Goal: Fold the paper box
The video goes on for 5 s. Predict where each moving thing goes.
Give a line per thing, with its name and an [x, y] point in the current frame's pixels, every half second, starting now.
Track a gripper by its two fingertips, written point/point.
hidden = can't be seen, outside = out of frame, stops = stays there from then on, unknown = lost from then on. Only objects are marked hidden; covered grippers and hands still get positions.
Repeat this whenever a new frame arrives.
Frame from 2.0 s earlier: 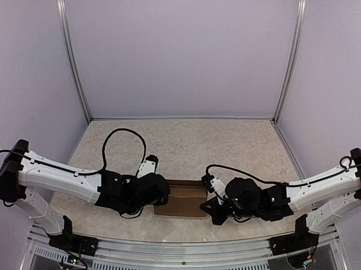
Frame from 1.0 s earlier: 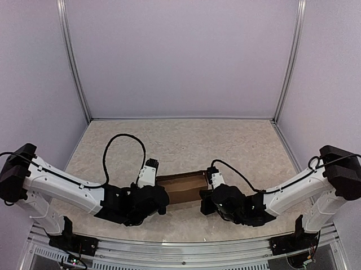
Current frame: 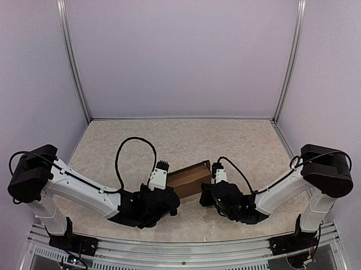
brown cardboard box: [187, 180] [190, 183] [192, 185] [193, 186] [194, 186] [194, 186] [194, 186] stops
robot's left gripper: [163, 181]/[163, 181] [166, 180]/[166, 180] [166, 180]/[167, 180] [167, 182]/[169, 182] [159, 182]/[176, 189] [160, 176]/[171, 180] [169, 167]/[170, 168] [174, 183]/[174, 183] stops
robot's right gripper: [202, 185]/[202, 185] [200, 180]/[200, 180] [189, 153]/[189, 153] [191, 167]/[191, 167] [195, 173]/[195, 173] [194, 172]/[194, 172] [195, 173]/[195, 173] [195, 173]/[195, 173] [198, 172]/[199, 172] [214, 158]/[214, 158] [218, 173]/[218, 173]

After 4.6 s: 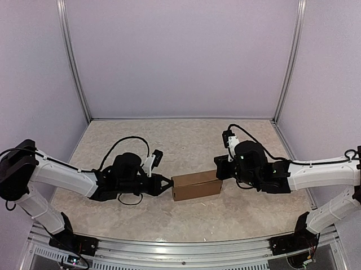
brown cardboard box: [197, 185] [197, 185] [197, 185] [197, 185] [194, 184] [184, 180] [176, 179] [171, 179] [174, 179] [178, 182] [178, 182]
robot's left gripper: [172, 183]/[173, 183] [172, 183]/[173, 183] [166, 176]/[172, 178] [173, 146]/[175, 146] [181, 168]/[181, 168] [172, 183]/[172, 183] [162, 180]/[162, 180] [163, 180]/[163, 180] [170, 176]/[171, 176] [177, 175]/[177, 175] [152, 162]/[159, 162]
robot's right gripper: [215, 159]/[215, 159] [218, 173]/[218, 173] [218, 168]/[218, 168] [219, 184]/[219, 184] [219, 191]/[219, 191] [199, 181]/[199, 181] [181, 176]/[181, 176] [179, 186]/[179, 186] [179, 185]/[179, 185] [202, 183]/[202, 183] [211, 181]/[214, 181]

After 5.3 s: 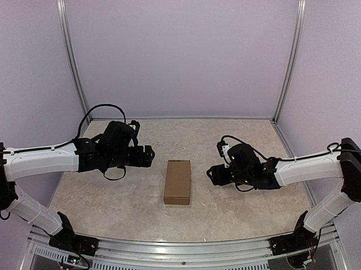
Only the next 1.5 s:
robot's left gripper: [132, 153]/[154, 154] [107, 135]/[130, 133] [72, 116]/[95, 108] [64, 131]/[85, 125]
robot's right gripper: [208, 172]/[222, 169] [216, 146]/[239, 143] [246, 122]/[270, 123] [259, 133]/[281, 134]

